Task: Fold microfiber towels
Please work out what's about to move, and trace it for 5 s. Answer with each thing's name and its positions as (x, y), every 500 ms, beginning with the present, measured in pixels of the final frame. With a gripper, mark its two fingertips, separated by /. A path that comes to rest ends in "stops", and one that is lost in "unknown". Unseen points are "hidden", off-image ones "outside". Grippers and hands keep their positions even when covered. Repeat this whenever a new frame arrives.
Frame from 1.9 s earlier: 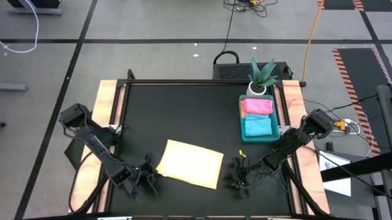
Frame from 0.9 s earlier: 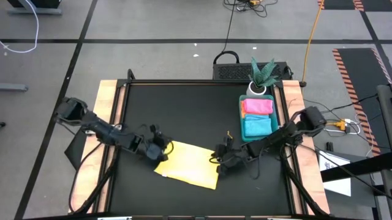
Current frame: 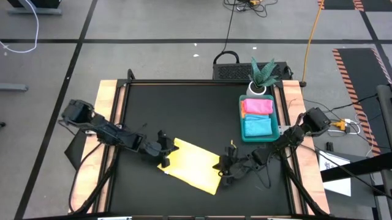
yellow microfiber towel: (191, 166) (191, 168) (192, 169) (196, 166) (201, 167) stops
left gripper: (179, 149)/(178, 147) (188, 146)/(187, 145) (196, 144)/(196, 143) (203, 143)/(202, 139) (209, 144)/(209, 135) (188, 150)/(188, 143) (184, 146)/(184, 140) (183, 147)/(183, 142) (182, 156)/(182, 152) (183, 164)/(182, 161) (185, 178)/(184, 176)
right gripper: (213, 168)/(213, 166) (210, 180)/(210, 178) (209, 187)/(209, 185) (213, 181)/(213, 179) (211, 183)/(211, 181) (205, 159)/(206, 157) (210, 156)/(210, 153) (213, 160)/(213, 158) (213, 166)/(214, 164) (212, 171)/(212, 170) (214, 182)/(214, 180)

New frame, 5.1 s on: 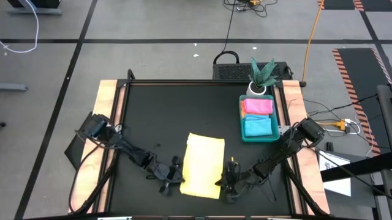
yellow microfiber towel: (203, 166) (202, 159) (202, 159) (202, 160) (203, 161) (203, 161) (203, 161) (203, 160) (203, 159) (203, 158) (201, 161)
left gripper: (185, 182)/(184, 180) (182, 172)/(181, 170) (183, 173)/(182, 171) (184, 173)/(184, 171) (185, 174)/(185, 172) (186, 175)/(186, 172) (183, 187)/(186, 179) (182, 188)/(185, 180) (182, 188)/(186, 181) (185, 184)/(188, 176) (185, 186)/(186, 178)
right gripper: (215, 184)/(215, 183) (211, 177)/(211, 175) (213, 187)/(214, 185) (215, 193)/(215, 191) (215, 192)/(215, 190) (213, 194)/(214, 192) (216, 195)/(212, 188) (213, 190)/(211, 187) (210, 183)/(210, 182) (210, 179)/(210, 177) (212, 183)/(212, 181)

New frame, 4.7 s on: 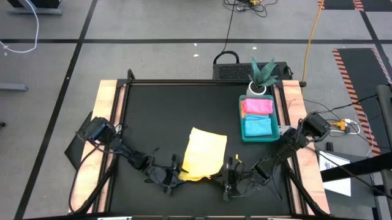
yellow microfiber towel: (203, 157) (200, 164) (197, 170) (194, 166) (194, 161) (193, 162) (192, 168) (192, 158) (191, 153) (191, 149) (191, 144)
left gripper: (186, 182)/(189, 172) (184, 189)/(184, 182) (181, 196)/(179, 191) (179, 173)/(178, 169) (182, 156)/(181, 153) (180, 162)/(179, 159) (176, 180)/(174, 177) (180, 150)/(179, 148) (178, 143)/(178, 140) (177, 140)/(176, 137) (175, 136)/(175, 134)
right gripper: (211, 178)/(211, 176) (213, 186)/(213, 184) (215, 194)/(215, 192) (210, 172)/(210, 170) (210, 155)/(210, 153) (212, 162)/(212, 160) (211, 180)/(212, 178) (210, 153)/(211, 151) (206, 146)/(207, 145) (205, 139)/(206, 137) (205, 131)/(206, 128)

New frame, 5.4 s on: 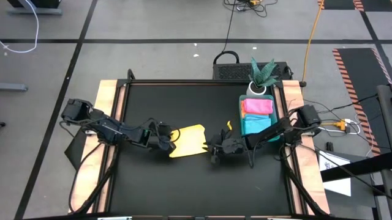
yellow microfiber towel: (187, 141) (185, 141) (187, 144) (192, 163) (194, 167) (195, 163) (197, 161) (198, 159) (198, 159) (197, 160) (198, 164)
left gripper: (173, 134)/(173, 132) (171, 133)/(170, 131) (173, 136)/(172, 133) (180, 153)/(179, 150) (181, 163)/(181, 158) (181, 160)/(181, 155) (182, 152)/(181, 148) (182, 152)/(182, 148) (183, 167)/(183, 160) (178, 156)/(180, 151) (180, 158)/(181, 152)
right gripper: (202, 148)/(203, 144) (193, 144)/(194, 142) (192, 146)/(193, 144) (198, 152)/(198, 150) (203, 151)/(204, 149) (206, 153)/(206, 151) (207, 161)/(207, 159) (208, 162)/(208, 160) (209, 155)/(210, 153) (209, 165)/(209, 164) (206, 164)/(206, 162)

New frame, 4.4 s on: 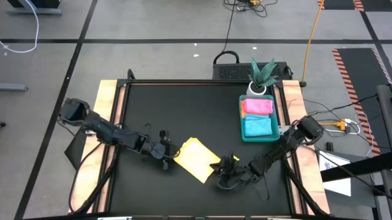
yellow microfiber towel: (197, 159) (198, 163) (199, 167) (200, 167) (200, 163) stops
left gripper: (178, 156)/(179, 150) (179, 157)/(181, 152) (181, 159)/(182, 153) (183, 158)/(184, 153) (184, 155)/(184, 151) (186, 152)/(185, 149) (187, 152)/(186, 148) (187, 154)/(188, 148) (190, 156)/(191, 149) (194, 154)/(195, 148) (193, 155)/(194, 150)
right gripper: (209, 166)/(209, 164) (207, 164)/(207, 163) (204, 163)/(204, 161) (203, 160)/(203, 158) (203, 154)/(203, 152) (203, 148)/(204, 146) (206, 146)/(207, 144) (209, 149)/(210, 146) (204, 168)/(204, 165) (199, 184)/(196, 177) (200, 182)/(197, 177)

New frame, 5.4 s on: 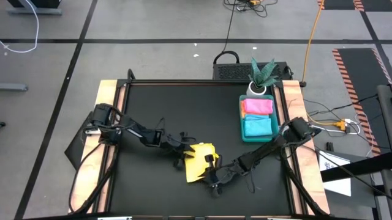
yellow microfiber towel: (201, 162) (198, 163) (196, 165) (195, 165) (199, 165) (204, 166) (208, 162) (208, 160) stops
left gripper: (195, 157)/(195, 152) (191, 162)/(192, 156) (188, 176)/(191, 170) (182, 168)/(185, 161) (185, 163)/(186, 158) (190, 161)/(190, 157) (194, 168)/(195, 163) (195, 173)/(195, 166) (194, 170)/(195, 163) (193, 167)/(194, 160) (192, 165)/(193, 158)
right gripper: (201, 180)/(198, 177) (199, 175)/(199, 170) (197, 172)/(199, 167) (196, 172)/(198, 167) (197, 170)/(199, 165) (197, 166)/(200, 161) (202, 165)/(205, 161) (203, 157)/(206, 153) (203, 156)/(205, 153) stops

